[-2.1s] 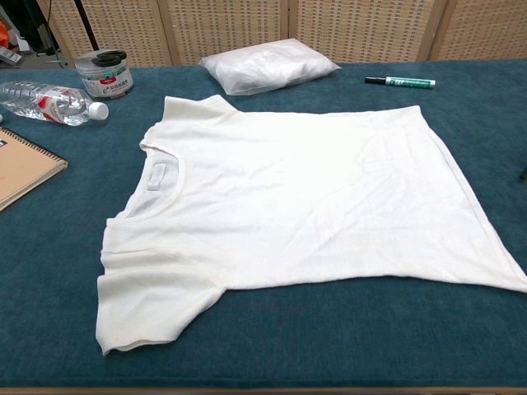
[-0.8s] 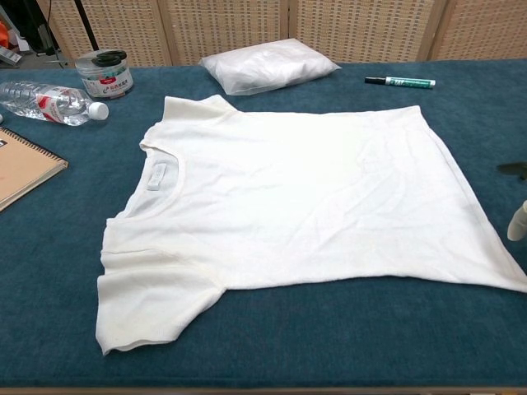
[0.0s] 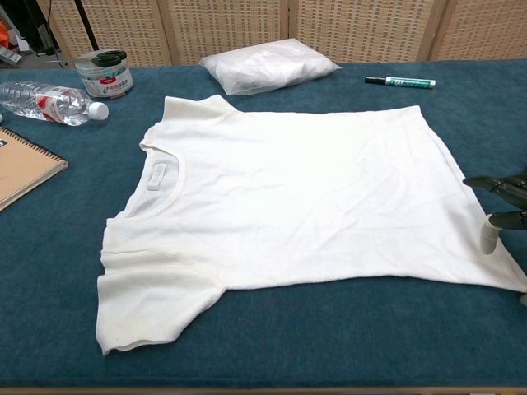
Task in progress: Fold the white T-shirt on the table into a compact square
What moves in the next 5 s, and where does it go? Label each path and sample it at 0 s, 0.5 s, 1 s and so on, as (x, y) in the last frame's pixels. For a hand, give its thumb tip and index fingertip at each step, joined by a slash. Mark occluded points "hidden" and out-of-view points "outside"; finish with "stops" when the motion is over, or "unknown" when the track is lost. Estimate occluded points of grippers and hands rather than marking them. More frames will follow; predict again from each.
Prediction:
white T-shirt: (293, 207) (293, 207) (293, 207) (293, 207) (293, 207) (293, 207) (293, 207) (293, 207) (293, 205) (292, 203) (288, 217)
left robot hand: outside outside outside outside (11, 285)/(66, 230) (67, 330)/(123, 287) (97, 345)/(143, 312) (114, 336)/(142, 319) (116, 323)/(129, 320) (95, 306)/(109, 304) (54, 336)/(70, 331)
right robot hand: (523, 300)/(487, 250) (508, 280)/(483, 253) (500, 278)/(486, 263) (499, 275)/(495, 266) (499, 272)/(495, 264) (500, 271)/(497, 263) (502, 270)/(499, 262) (503, 268)/(500, 260) (501, 266)/(497, 258) (492, 263)/(487, 254) (508, 294)/(504, 285)

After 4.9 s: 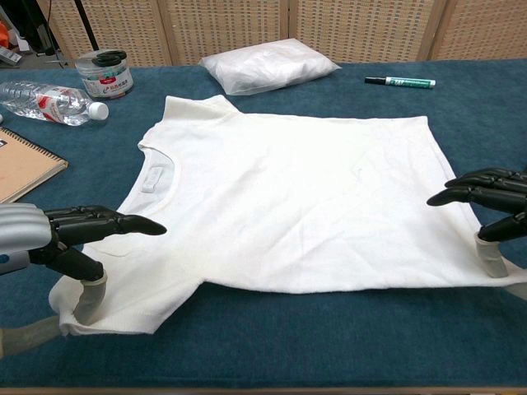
white T-shirt: (290, 211) (280, 241) (275, 259) (280, 237) (291, 202) (295, 189) (294, 186) (293, 183) (292, 179) (290, 177) (293, 181)
left robot hand: (64, 324)/(79, 320) (14, 383)/(32, 376) (1, 393)/(12, 391) (48, 279)/(59, 279) (122, 157)/(134, 155) (158, 130)/(168, 124) (167, 125)/(176, 119) (172, 112)/(182, 106) (174, 96)/(184, 91) (175, 88)/(184, 82) (185, 100)/(207, 62)
right robot hand: (504, 285)/(499, 276) (523, 330)/(522, 320) (525, 357)/(525, 347) (525, 273)/(525, 265) (506, 168)/(502, 160) (467, 147)/(463, 139) (451, 151)/(437, 116) (483, 136)/(464, 59) (525, 107)/(523, 30) outside outside

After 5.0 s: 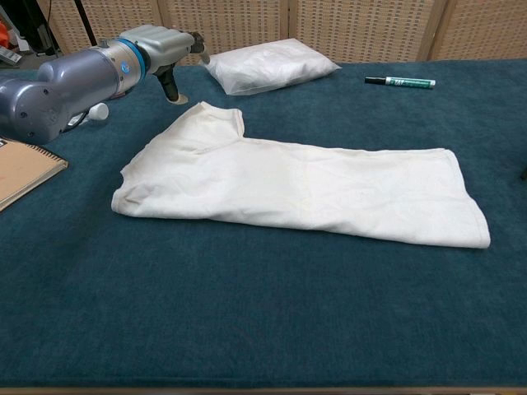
white T-shirt: (293, 181) (293, 181) (293, 181) (293, 181) (293, 181) (293, 181) (293, 181) (293, 181) (290, 180) (294, 181) (304, 185)
left robot hand: (185, 100)/(207, 62) (176, 78)/(198, 26) (107, 66)/(132, 0) outside outside outside outside outside outside outside outside
right robot hand: outside outside (524, 201)/(474, 151) (512, 251)/(454, 212) (517, 256)/(467, 223) (507, 255)/(460, 224) (497, 256)/(451, 225) (490, 251)/(457, 224) (463, 226)/(447, 218) (465, 219)/(452, 218) (495, 221)/(480, 221)

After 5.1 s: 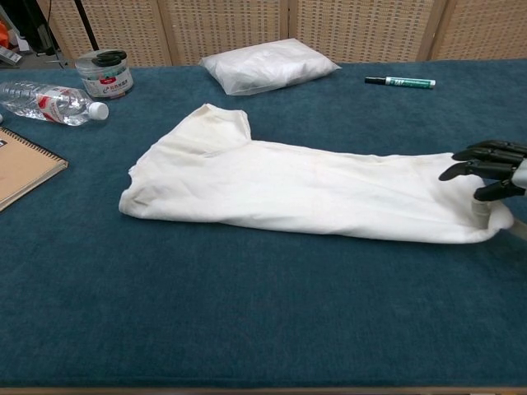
white T-shirt: (306, 185) (375, 203) (428, 216) (468, 226) (465, 227) (435, 223) (408, 220) (400, 220) stops
right robot hand: (501, 221)/(486, 222) outside outside outside outside (482, 179)/(475, 178) (395, 197)/(379, 202) (348, 232)/(333, 236) (331, 243)/(315, 246) (330, 248)/(282, 216) (344, 222)/(273, 157)

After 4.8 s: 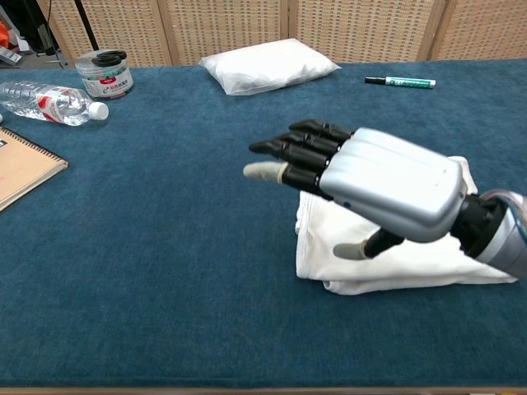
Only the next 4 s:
right robot hand: (336, 250)/(246, 171) (354, 190)/(305, 140) (350, 172)/(323, 143) (345, 183)/(326, 162) (341, 183)/(332, 167) (336, 172)/(328, 160) (325, 162)/(314, 145) (351, 158)/(319, 101) (368, 155)/(322, 72)

